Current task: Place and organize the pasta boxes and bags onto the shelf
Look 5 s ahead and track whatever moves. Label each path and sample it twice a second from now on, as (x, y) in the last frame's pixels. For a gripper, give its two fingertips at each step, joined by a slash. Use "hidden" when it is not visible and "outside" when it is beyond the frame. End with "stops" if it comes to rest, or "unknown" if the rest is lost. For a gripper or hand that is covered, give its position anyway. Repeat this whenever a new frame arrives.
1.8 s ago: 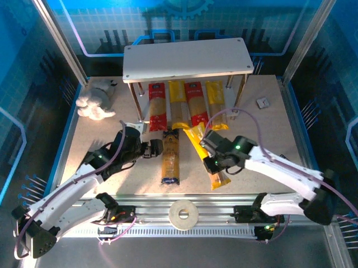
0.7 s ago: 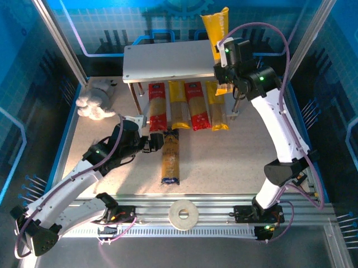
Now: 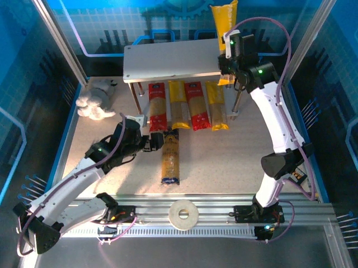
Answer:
yellow spaghetti bag: (226, 44) (219, 54) (220, 54) stops
dark blue spaghetti bag: (171, 157) (171, 157) (171, 157) (171, 157) (171, 157) (172, 156) (175, 143) (180, 111) (185, 80) (188, 69) (191, 65)
robot's left gripper: (145, 137)/(161, 137) (144, 137)/(160, 137) (146, 140)/(162, 140) (156, 163)/(173, 164) (162, 160)/(180, 160) (166, 160)/(175, 160) (166, 168)/(169, 168) (169, 153)/(172, 154) (178, 89)/(182, 90) (191, 60)/(195, 61) (190, 56)/(195, 56)
robot's right gripper: (225, 59)/(229, 58) (218, 54)/(226, 53) (209, 52)/(231, 49) (224, 55)/(250, 52) (229, 74)/(256, 69) (228, 76)/(254, 70) (229, 77)/(255, 72) (235, 77)/(262, 75) (240, 82)/(267, 81) (237, 82)/(263, 81) (236, 82)/(262, 81)

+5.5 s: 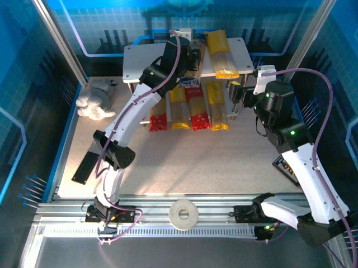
robot's left gripper: (187, 52)/(196, 52) (178, 53)/(184, 54) (169, 74)/(171, 74) (175, 81)/(177, 82) (183, 79)/(186, 80) (161, 87)/(167, 88) (111, 130)/(133, 128) (106, 138)/(126, 135) (115, 128)/(135, 128) (121, 125)/(139, 127) (121, 125)/(139, 127)
robot's right gripper: (236, 83)/(262, 82) (232, 84)/(257, 82) (233, 86)/(257, 84) (234, 86)/(259, 84) (234, 86)/(259, 85) (234, 89)/(258, 88) (239, 130)/(261, 132) (250, 130)/(271, 136) (246, 127)/(266, 133) (241, 128)/(260, 130) (234, 126)/(254, 125)

